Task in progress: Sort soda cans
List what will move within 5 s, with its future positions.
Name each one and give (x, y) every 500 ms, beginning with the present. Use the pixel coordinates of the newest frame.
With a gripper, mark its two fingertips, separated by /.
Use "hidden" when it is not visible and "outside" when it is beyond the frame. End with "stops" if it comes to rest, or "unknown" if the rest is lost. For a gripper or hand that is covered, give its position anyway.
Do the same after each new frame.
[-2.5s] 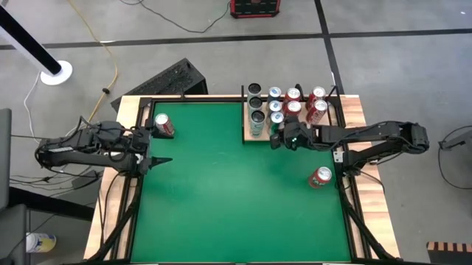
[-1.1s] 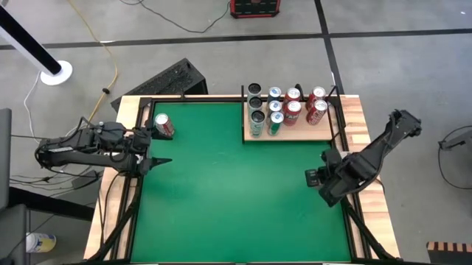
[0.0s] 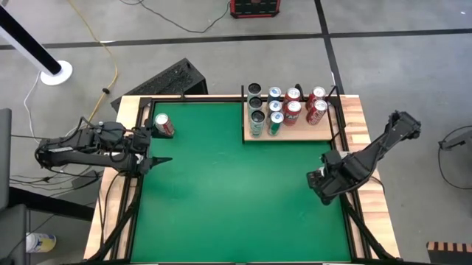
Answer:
red soda can: (320, 177) hidden hidden hidden (296, 130) (295, 129) (294, 128) stops
robot's right gripper: (320, 177)/(335, 175) (314, 177)/(333, 174) (315, 176)/(330, 174) (302, 160)/(317, 157) (296, 132)/(311, 129) (292, 129)/(306, 125) (288, 128)/(306, 123) (287, 125)/(304, 120) (292, 146)/(303, 141) (296, 137)/(296, 137) (296, 131)/(296, 131)

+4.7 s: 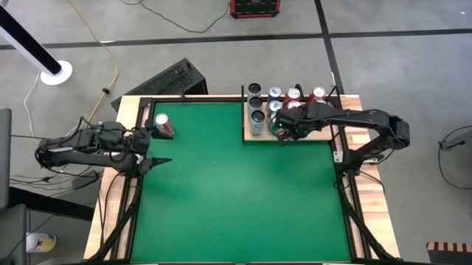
red and silver soda can: (164, 124) (164, 124) (164, 124) (164, 125) (164, 125) (165, 125) (172, 133) (191, 155) (219, 189) (232, 193) (232, 191)
robot's left gripper: (173, 139)/(172, 159) (173, 139)/(172, 159) (169, 127)/(176, 144) (156, 108)/(169, 120) (158, 111)/(169, 122) (160, 118)/(170, 129) (164, 121)/(171, 129) (193, 148)/(195, 160) (220, 180)/(219, 194) (231, 182)/(228, 198) (235, 179)/(231, 199)
robot's right gripper: (296, 134)/(296, 134) (296, 131)/(296, 131) (291, 154)/(291, 154) (290, 167)/(290, 166) stops

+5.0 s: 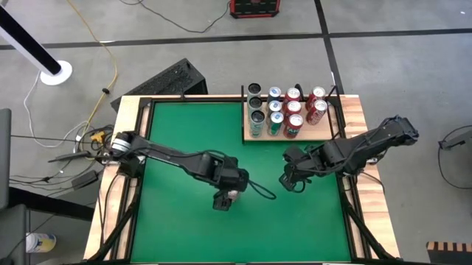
robot's left gripper: (235, 179)/(231, 199) (208, 161)/(204, 184) (191, 163)/(186, 186) (191, 162)/(189, 184) (192, 167)/(189, 187) (191, 163)/(190, 183) (190, 164)/(189, 184) (189, 165)/(187, 184) (189, 165)/(187, 184) (188, 166)/(187, 185) (189, 169)/(188, 187)
robot's right gripper: (288, 170)/(288, 169) (260, 186)/(260, 185) (235, 193)/(236, 191) (228, 188)/(228, 186) (228, 194)/(228, 191) (229, 198)/(233, 185) (227, 199)/(233, 185) (236, 195)/(245, 179) (228, 199)/(239, 185) (227, 201)/(238, 187) (226, 195)/(238, 182)

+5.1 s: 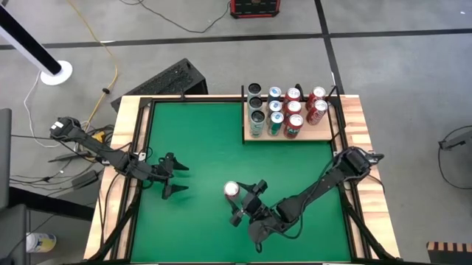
red and silver soda can: (232, 191) (232, 191) (232, 191) (234, 191) (236, 192) (236, 192) (239, 193) (244, 193) (249, 194) (274, 173) (299, 152)
robot's right gripper: (226, 194)/(237, 181) (224, 193)/(234, 180) (225, 192)/(234, 179) (228, 192)/(234, 184) (237, 192)/(238, 191) (231, 197)/(240, 181) (230, 197)/(240, 180) (229, 197)/(239, 182) (242, 197)/(250, 182) (291, 177)/(303, 166) (304, 147)/(319, 142)

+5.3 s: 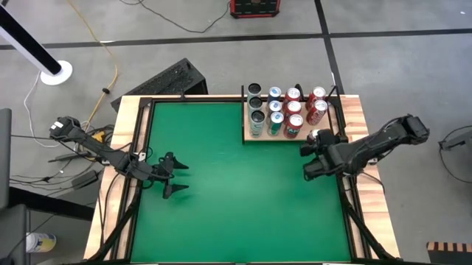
red and silver soda can: (313, 140) (314, 133) (315, 129) (315, 129) (316, 129) (317, 128) (317, 128) (317, 128) (317, 128) (317, 128) hidden
robot's right gripper: (308, 136)/(324, 133) (309, 127)/(324, 125) (309, 124)/(326, 123) (309, 124)/(327, 122) (310, 122)/(328, 120) (308, 114)/(326, 112) (294, 146)/(308, 138) (306, 158)/(309, 156) (312, 154)/(312, 154) (313, 150)/(313, 149) (319, 141)/(319, 140)

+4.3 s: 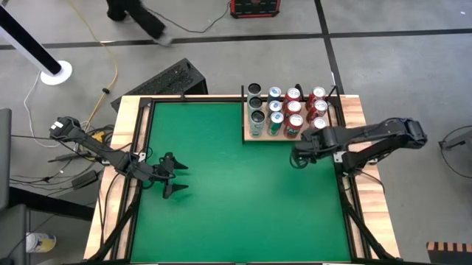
robot's right gripper: (313, 151)/(313, 151) (318, 144)/(318, 144) (323, 136)/(323, 136) (326, 128)/(327, 128) (315, 136)/(315, 136) (318, 132)/(318, 132) (318, 134)/(318, 134) (315, 128)/(315, 128) (326, 131)/(326, 131) (315, 129)/(315, 129) (329, 133)/(329, 133)

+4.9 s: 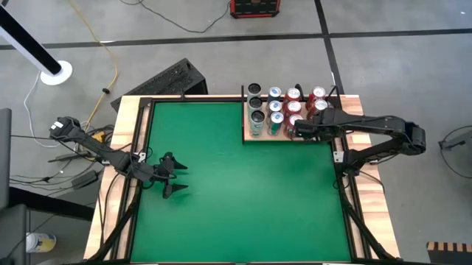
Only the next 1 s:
robot's right gripper: (329, 132)/(329, 132) (327, 128)/(327, 128) (325, 112)/(326, 112)

